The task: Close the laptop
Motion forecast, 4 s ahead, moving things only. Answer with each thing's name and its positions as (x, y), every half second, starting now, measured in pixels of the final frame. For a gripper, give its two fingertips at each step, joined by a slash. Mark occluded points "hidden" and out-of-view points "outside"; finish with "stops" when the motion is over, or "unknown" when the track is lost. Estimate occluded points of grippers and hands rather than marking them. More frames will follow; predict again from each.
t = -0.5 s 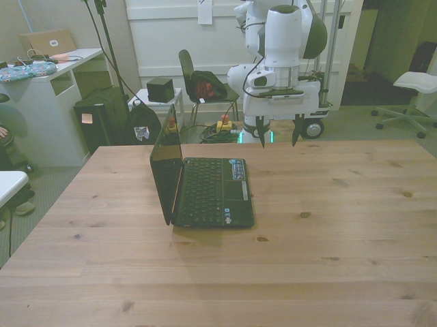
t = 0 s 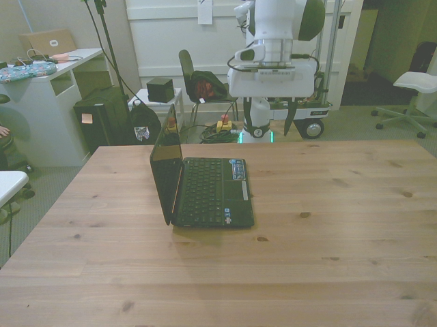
black laptop: (196, 182) (196, 182) (196, 182) (196, 182) (196, 182) (196, 182) (196, 182) (200, 184) (210, 187)
robot gripper: (251, 136)/(285, 136) (205, 130)/(235, 130) (159, 124)/(185, 124) (113, 119)/(135, 118) (114, 134)/(136, 135) (119, 141)/(138, 143) (134, 146)/(139, 146) (161, 151)/(165, 151) (198, 161)/(201, 161)

